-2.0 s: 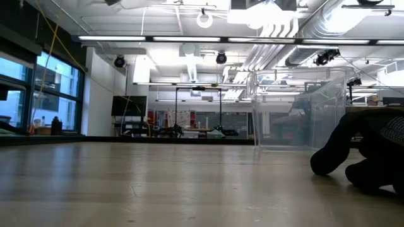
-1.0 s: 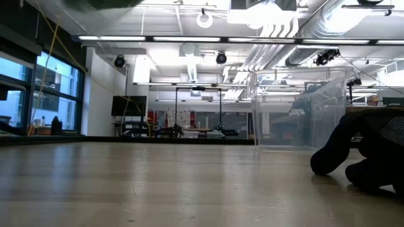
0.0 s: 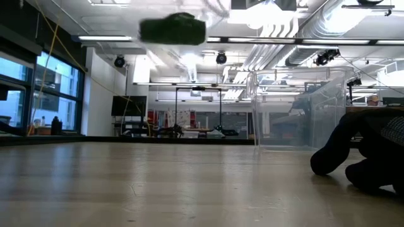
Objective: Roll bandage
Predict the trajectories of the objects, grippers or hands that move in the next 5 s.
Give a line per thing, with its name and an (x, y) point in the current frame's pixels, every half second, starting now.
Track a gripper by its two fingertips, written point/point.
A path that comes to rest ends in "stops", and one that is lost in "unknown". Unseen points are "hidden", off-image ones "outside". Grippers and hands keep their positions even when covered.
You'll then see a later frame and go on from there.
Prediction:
green bandage roll: (173, 30) (176, 24) (166, 28) (161, 34) (163, 38) (164, 40) (168, 41) stops
clear plastic zip bag: (177, 22) (174, 19) (164, 23) (160, 28) (162, 32) (163, 33) stops

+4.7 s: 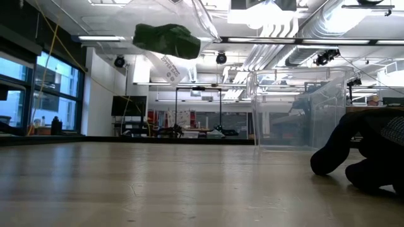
green bandage roll: (167, 40) (168, 41) (169, 43) (169, 42) (165, 40) (159, 40) (157, 42) (163, 47) stops
clear plastic zip bag: (165, 34) (166, 35) (167, 36) (167, 35) (163, 33) (158, 34) (157, 35) (162, 38) stops

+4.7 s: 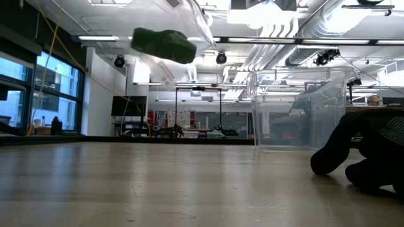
green bandage roll: (163, 45) (164, 45) (105, 24) (100, 21) (98, 18) (110, 12) (117, 11) (116, 16) (116, 22) (115, 29) (114, 31)
clear plastic zip bag: (162, 37) (163, 37) (119, 22) (109, 20) (103, 17) (113, 13) (120, 13) (120, 15) (118, 19) (115, 24) (112, 25)
robot's right gripper: outside outside (165, 2)/(165, 2) (166, 10)/(166, 10) outside outside outside outside outside outside outside

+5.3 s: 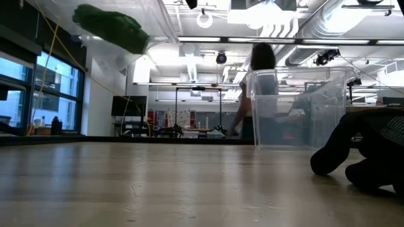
green bandage roll: (112, 28) (111, 28) (105, 22) (98, 16) (99, 22) (110, 45) (104, 43) (97, 33) stops
clear plastic zip bag: (110, 23) (110, 23) (105, 19) (101, 14) (102, 19) (113, 38) (108, 36) (100, 27) stops
robot's right gripper: outside outside outside outside (143, 0)/(143, 0) (146, 10)/(146, 10) (140, 2)/(140, 3) outside outside stops

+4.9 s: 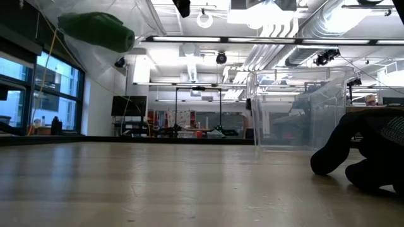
green bandage roll: (97, 31) (96, 30) (92, 26) (88, 28) (85, 30) (80, 13) (76, 16) (77, 19) (87, 13) (91, 12) (92, 10)
clear plastic zip bag: (99, 25) (99, 25) (96, 22) (92, 23) (89, 25) (83, 11) (81, 13) (82, 15) (91, 11) (94, 10) (95, 8)

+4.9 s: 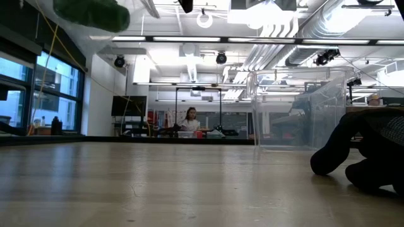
green bandage roll: (92, 11) (90, 6) (88, 1) (89, 4) (104, 2) (146, 5) (235, 29) (283, 69) (295, 101) (291, 122) (289, 126)
clear plastic zip bag: (95, 9) (92, 5) (89, 1) (91, 2) (105, 1) (146, 4) (235, 25) (283, 63) (295, 97) (292, 113) (289, 116)
robot's right gripper: outside outside outside outside outside outside (235, 28)/(235, 28) (279, 43)/(279, 43) (291, 69)/(300, 70) (296, 63)/(307, 62) (331, 95)/(331, 95)

